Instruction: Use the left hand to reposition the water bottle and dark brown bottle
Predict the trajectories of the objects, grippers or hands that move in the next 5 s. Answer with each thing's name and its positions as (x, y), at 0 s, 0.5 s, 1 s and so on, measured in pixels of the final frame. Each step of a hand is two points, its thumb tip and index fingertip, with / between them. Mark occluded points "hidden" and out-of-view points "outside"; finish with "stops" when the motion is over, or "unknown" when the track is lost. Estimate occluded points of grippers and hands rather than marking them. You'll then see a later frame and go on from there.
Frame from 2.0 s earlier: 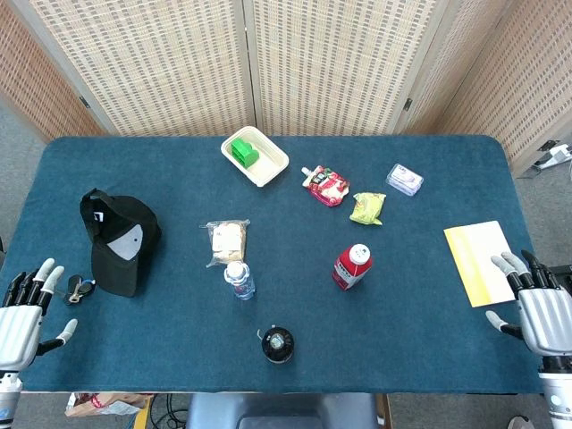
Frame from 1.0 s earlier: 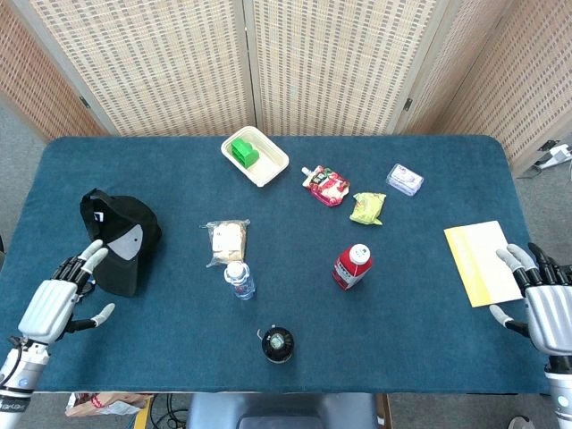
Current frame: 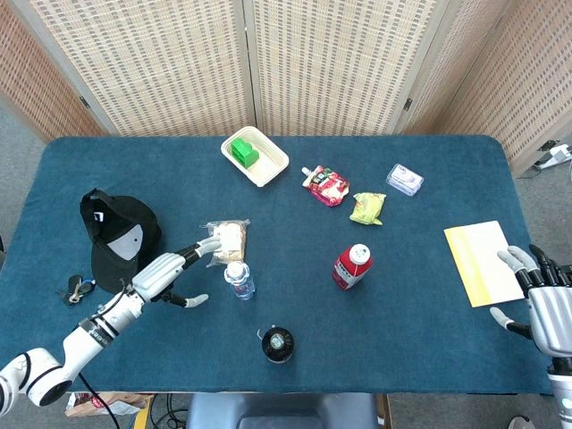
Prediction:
clear water bottle: (240, 281) (240, 281) (240, 281) (240, 281) (251, 277) (268, 277) (281, 278) (286, 277) stops
left hand: (206, 297)/(220, 244) (231, 298)/(246, 251) (242, 294)/(256, 256) (243, 289)/(254, 259) (255, 286)/(266, 256) (273, 287)/(284, 257) (287, 288)/(297, 259) (289, 288)/(302, 248) (282, 286)/(297, 235) (245, 281)/(259, 226) (206, 288)/(219, 231)
right hand: (492, 309)/(499, 252) (492, 310)/(500, 253) (493, 311)/(500, 255) (493, 312)/(500, 255) (495, 311)/(502, 255) (500, 313)/(509, 256) (509, 315)/(519, 258) (515, 316)/(527, 260) (519, 316)/(533, 259) (512, 316)/(525, 259) (504, 315)/(515, 257)

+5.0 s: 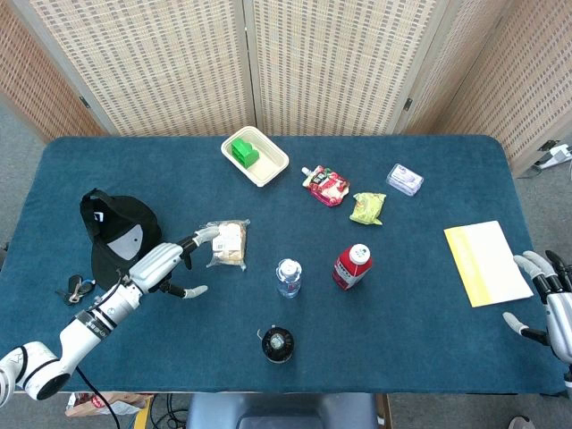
dark brown bottle: (277, 345) (277, 345) (277, 345) (277, 345) (282, 346) (283, 346) (276, 340) (243, 302) (234, 289) stops
left hand: (206, 288)/(219, 231) (201, 334)/(225, 276) (224, 364)/(256, 307) (249, 369)/(282, 315) (266, 368)/(296, 315) (277, 365)/(301, 330) (273, 357)/(290, 326) (242, 320)/(256, 287) (234, 305)/(245, 270) (232, 301)/(244, 266) (229, 297)/(239, 248)
right hand: (504, 315)/(515, 257) (496, 315)/(504, 257) (496, 315)/(503, 257) (500, 316)/(509, 260) (506, 318)/(516, 261) (510, 319)/(522, 262) (509, 317)/(521, 261) (503, 315)/(514, 259) stops

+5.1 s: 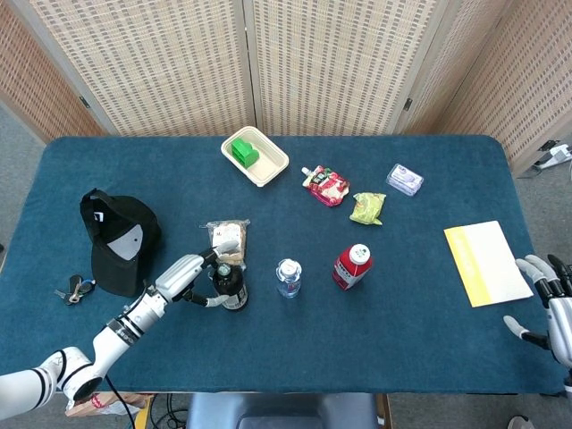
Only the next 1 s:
left hand: (228, 297)/(238, 243) (201, 292)/(207, 234) (136, 285)/(125, 229)

